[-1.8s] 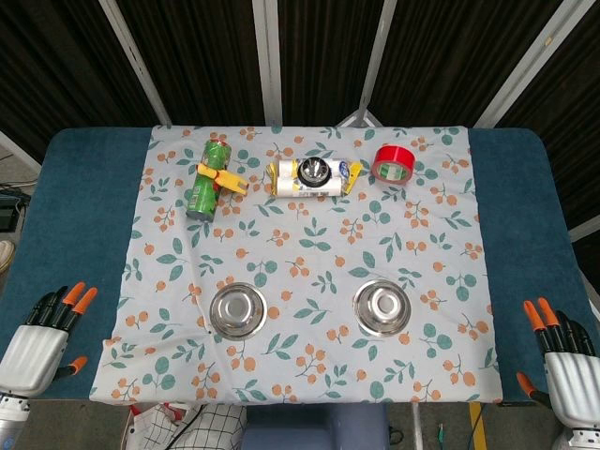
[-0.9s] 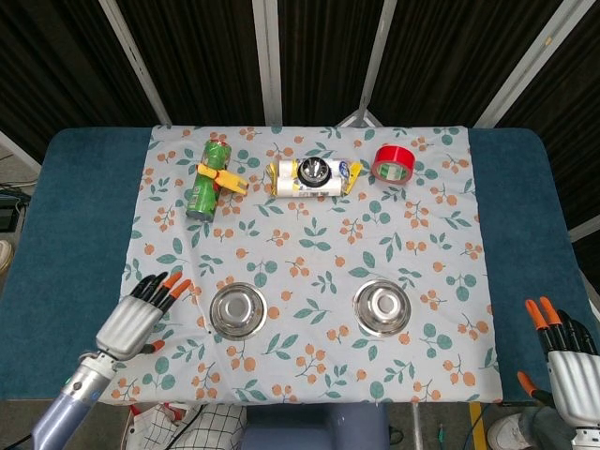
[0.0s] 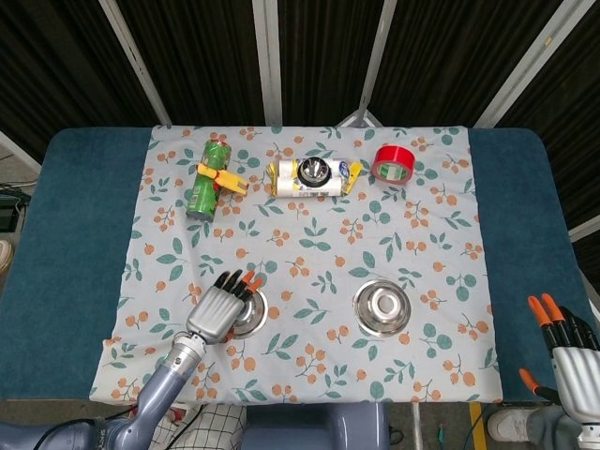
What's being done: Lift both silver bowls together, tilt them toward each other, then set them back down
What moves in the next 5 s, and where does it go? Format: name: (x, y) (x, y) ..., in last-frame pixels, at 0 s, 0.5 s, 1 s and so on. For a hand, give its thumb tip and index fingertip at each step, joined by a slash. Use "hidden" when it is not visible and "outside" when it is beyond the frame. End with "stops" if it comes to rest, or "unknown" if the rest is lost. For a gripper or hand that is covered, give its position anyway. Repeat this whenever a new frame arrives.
silver metal bowl: (238, 311) (240, 309) (236, 301) (207, 290) (169, 282) (158, 274) (157, 270) (157, 269) (160, 270) (162, 268) (171, 264)
silver metal bowl: (382, 307) (382, 307) (382, 307) (382, 307) (382, 307) (382, 307) (385, 304) (386, 303) (387, 302) (383, 299) (376, 291)
left robot hand: (231, 335)/(261, 279) (234, 333)/(259, 283) (230, 327)/(253, 277) (199, 319)/(223, 262) (164, 311)/(184, 250) (154, 304)/(173, 244) (154, 299)/(172, 241) (156, 298)/(173, 240) (157, 299)/(176, 241) (159, 297)/(177, 239) (168, 294)/(185, 236)
right robot hand: (521, 369)/(530, 297) (522, 368)/(531, 295) (515, 364)/(522, 292) (466, 354)/(461, 286) (397, 343)/(378, 280) (376, 333)/(358, 275) (385, 328)/(367, 271) (391, 327)/(376, 270) (395, 327)/(380, 273) (392, 323)/(379, 269) (383, 317)/(375, 260)

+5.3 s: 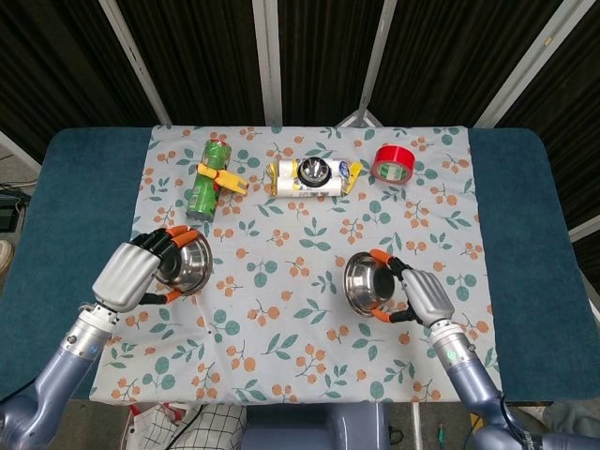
silver metal bowl: (184, 262) (221, 269) (243, 272) (262, 275) (264, 280) (255, 282) (270, 286) (272, 290) (260, 290) (242, 297) (229, 310)
silver metal bowl: (369, 284) (363, 264) (332, 277) (298, 291) (300, 287) (329, 268) (304, 288) (300, 289) (332, 271) (372, 271) (408, 271)
left robot hand: (179, 292)/(197, 233) (216, 301)/(234, 244) (235, 302)/(257, 249) (256, 305)/(277, 253) (257, 310)/(280, 259) (247, 313)/(270, 262) (261, 315)/(285, 265) (263, 314)/(287, 266) (251, 317)/(279, 268) (230, 323)/(261, 275) (217, 334)/(248, 286)
right robot hand: (373, 311)/(371, 252) (361, 287)/(376, 247) (332, 300)/(346, 259) (297, 313)/(312, 272) (299, 312)/(317, 271) (330, 291)/(351, 258) (303, 314)/(321, 273) (296, 317)/(316, 275) (332, 296)/(349, 257) (376, 299)/(374, 244) (420, 301)/(407, 244)

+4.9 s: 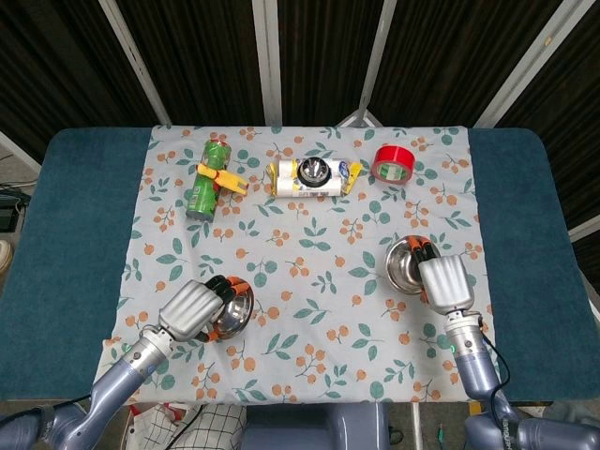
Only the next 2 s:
silver metal bowl: (412, 265) (395, 292) (393, 300) stops
left robot hand: (217, 335)/(248, 286) (217, 333)/(247, 286) (210, 330)/(245, 275) (196, 333)/(225, 275) (147, 339)/(166, 275)
right robot hand: (423, 297)/(411, 238) (410, 319)/(393, 265) (406, 329)/(384, 268) (404, 333)/(390, 275) (447, 331)/(438, 266)

